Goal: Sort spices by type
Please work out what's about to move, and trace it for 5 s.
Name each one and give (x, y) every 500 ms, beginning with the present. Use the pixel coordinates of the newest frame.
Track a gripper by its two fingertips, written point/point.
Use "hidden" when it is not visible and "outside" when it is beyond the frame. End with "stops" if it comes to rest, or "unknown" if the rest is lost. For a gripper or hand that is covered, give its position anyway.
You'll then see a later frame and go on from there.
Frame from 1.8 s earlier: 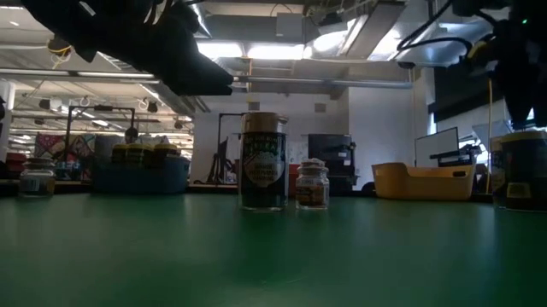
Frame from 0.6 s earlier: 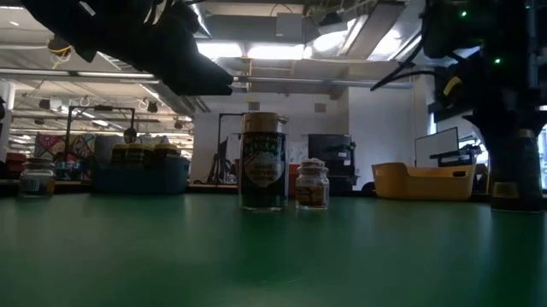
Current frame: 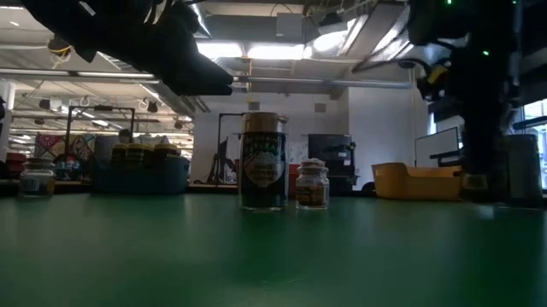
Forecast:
dark spice jar with yellow lid: (483, 165) (404, 156) (349, 156) (344, 167) (344, 170) (344, 170) (344, 170) (344, 170) (341, 164) (285, 134) (189, 115)
robot's left gripper: (232, 91)/(232, 80) (232, 91)/(232, 80) (232, 91)/(232, 79) (232, 91)/(232, 80) (233, 98)/(233, 88) (285, 115)/(295, 107) (328, 131)/(343, 124) (348, 150)/(364, 145) (350, 149)/(360, 147) (297, 107)/(305, 105) (198, 101)/(208, 102)
robot's right gripper: (471, 158)/(479, 157) (377, 136)/(383, 145) (344, 150)/(350, 153) (337, 160)/(345, 163) (388, 132)/(386, 134) (396, 173)/(397, 169) (396, 181)/(397, 175) (393, 179)/(395, 174) (395, 180)/(395, 177) (392, 178)/(393, 174) (381, 172)/(385, 167)

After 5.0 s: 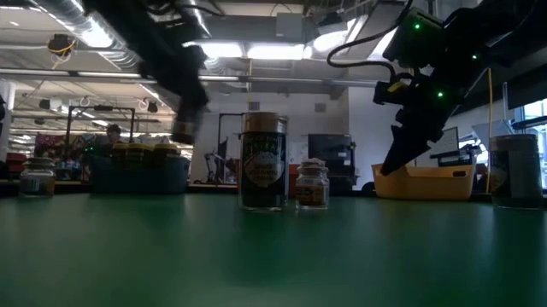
dark spice jar with yellow lid: (189, 115) (138, 128) (116, 134) (114, 142) (114, 150) (114, 156) (114, 161) stops
robot's left gripper: (198, 101)/(208, 102) (138, 110)/(153, 117) (120, 112)/(138, 122) (114, 119)/(133, 129) (124, 117)/(142, 127) (125, 132)/(142, 140) (115, 138)/(134, 145) (116, 137)/(139, 144) (143, 121)/(161, 121) (191, 99)/(195, 87) (203, 132)/(200, 120)
robot's right gripper: (381, 172)/(385, 167) (380, 171)/(384, 167) (381, 172)/(385, 168) (381, 172)/(385, 167) (381, 172)/(385, 167) (380, 172)/(385, 168) (381, 172)/(385, 168) (381, 172)/(385, 168) (381, 172)/(385, 168) (375, 164)/(375, 167) (315, 83)/(312, 109)

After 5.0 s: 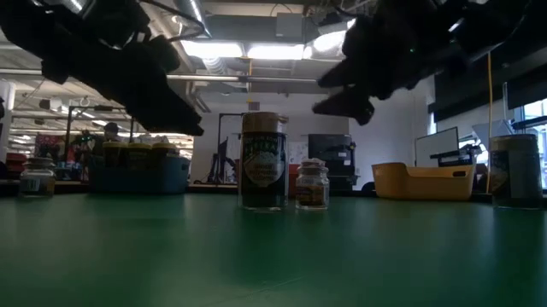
tall green-label spice jar with brown lid: (263, 161) (263, 161) (263, 161) (263, 161) (264, 159) (271, 165) (283, 180) (285, 183) (279, 183) (282, 183) (288, 183)
small glass spice jar: (312, 184) (312, 184) (312, 184) (312, 184) (312, 184) (312, 184) (324, 184) (329, 184) stops
robot's left gripper: (203, 132)/(200, 120) (205, 155)/(197, 145) (213, 144)/(206, 132) (222, 159)/(216, 150) (234, 174)/(230, 168) (242, 172)/(238, 166) (242, 172)/(238, 166) (244, 171)/(242, 162) (246, 164)/(249, 153) (252, 164)/(262, 156) (269, 185)/(277, 183)
robot's right gripper: (315, 83)/(312, 109) (260, 60)/(264, 86) (255, 54)/(260, 78) (261, 81)/(268, 104) (248, 113)/(259, 127) (249, 119)/(261, 131) (249, 117)/(259, 130) (293, 95)/(299, 107) (331, 102)/(326, 119) (293, 134)/(297, 138) (290, 154)/(296, 150)

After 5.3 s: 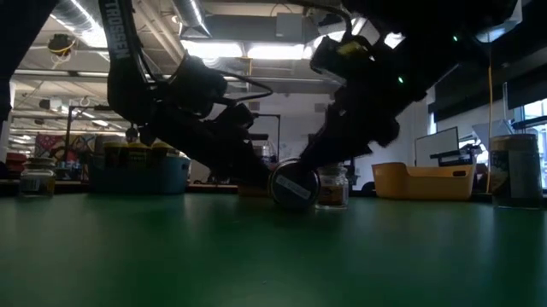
tall green-label spice jar with brown lid: (292, 183) (294, 183) (285, 179) (276, 168) (268, 166) (261, 164) stops
robot's left gripper: (274, 187)/(279, 184) (278, 178)/(280, 172) (283, 159)/(284, 147) (288, 136)/(287, 118) (289, 131)/(288, 113) (287, 137)/(285, 120) (286, 113)/(284, 94) (234, 115)/(232, 103) (214, 141)/(210, 134) (222, 157)/(219, 150) (222, 154)/(220, 146)
robot's right gripper: (295, 167)/(301, 158) (296, 177)/(302, 163) (295, 177)/(299, 161) (293, 176)/(298, 157) (295, 187)/(299, 166) (299, 199)/(302, 178) (296, 160)/(300, 150) (290, 110)/(297, 114) (252, 105)/(267, 113) (246, 131)/(263, 135) (245, 134)/(262, 139)

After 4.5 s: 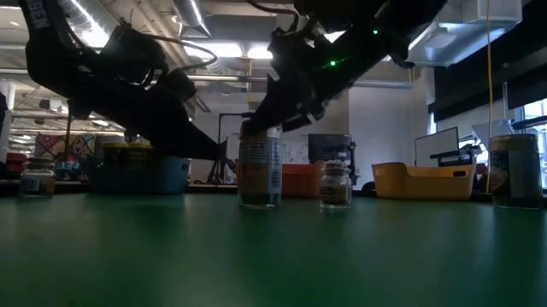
tall green-label spice jar with brown lid: (260, 164) (259, 164) (262, 156) (277, 127) (289, 141) (296, 161) (299, 167) stops
robot's left gripper: (222, 157)/(219, 150) (222, 154)/(220, 146) (225, 147)/(223, 139) (223, 149)/(225, 141) (223, 149)/(224, 142) (225, 146)/(225, 138) (225, 146)/(224, 138) (225, 146)/(224, 138) (233, 133)/(230, 122) (238, 124)/(234, 111) (238, 125)/(233, 112)
robot's right gripper: (246, 131)/(263, 135) (245, 134)/(262, 139) (241, 130)/(254, 128) (265, 114)/(277, 108) (278, 129)/(290, 127) (284, 155)/(297, 153) (286, 157)/(302, 153) (297, 114)/(311, 112) (340, 105)/(339, 112) (334, 138)/(337, 143) (324, 171)/(330, 171)

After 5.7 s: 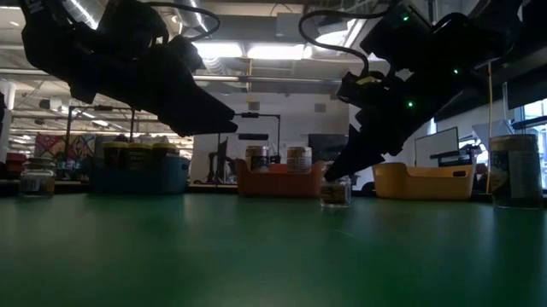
small glass spice jar: (335, 185) (360, 175) (385, 164) (406, 160) (412, 175) hidden hidden hidden hidden hidden hidden
robot's right gripper: (325, 175)/(329, 174) (334, 124)/(342, 123) (369, 134)/(380, 131) (396, 160)/(409, 156) (399, 170)/(412, 168) (399, 178)/(414, 175) (394, 178)/(416, 175) (397, 157)/(418, 156) (397, 124)/(413, 129) (443, 101)/(463, 109) (469, 110)/(498, 110)

